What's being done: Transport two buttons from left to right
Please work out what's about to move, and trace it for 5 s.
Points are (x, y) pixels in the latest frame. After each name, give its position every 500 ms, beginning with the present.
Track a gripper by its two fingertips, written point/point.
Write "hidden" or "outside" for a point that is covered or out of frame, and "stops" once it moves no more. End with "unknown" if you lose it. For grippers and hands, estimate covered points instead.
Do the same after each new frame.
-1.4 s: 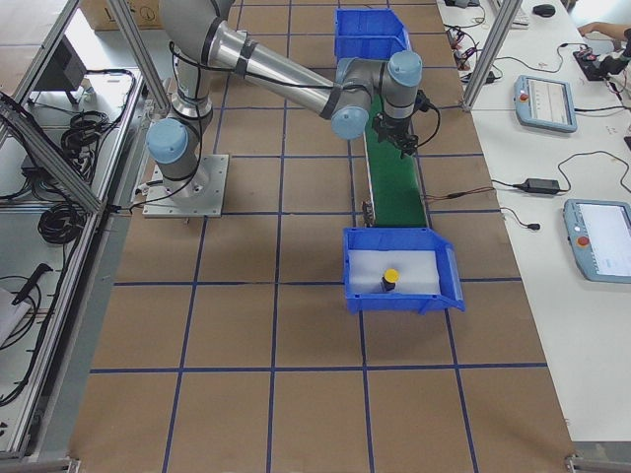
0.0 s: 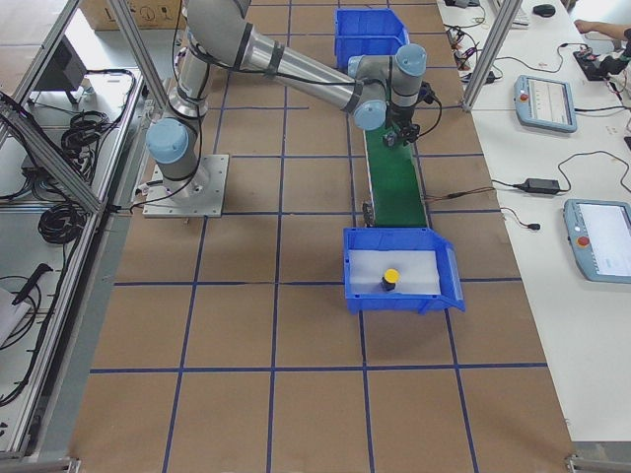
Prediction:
red push button: (393, 139) (394, 142) (396, 144) (400, 139) (402, 168) (405, 198) (400, 224) (393, 248) (393, 260) (393, 269) (393, 270)
robot's right gripper: (388, 128)/(405, 143) (389, 133)/(404, 147) (392, 139)/(399, 145) (400, 136)/(406, 141) (409, 152)/(415, 158) (409, 194)/(413, 202) (398, 234)/(401, 243) (392, 248)/(394, 258) (388, 249)/(390, 260) (387, 232)/(392, 260) (379, 199)/(385, 227)

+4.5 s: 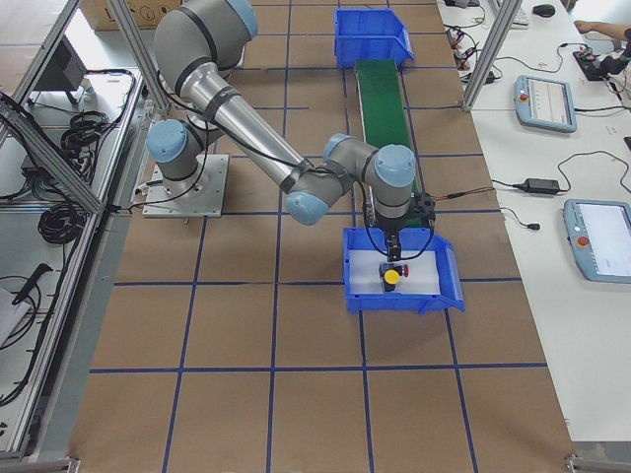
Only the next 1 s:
robot's right gripper: (387, 230)/(392, 258) (378, 195)/(384, 222) (364, 136)/(373, 161)

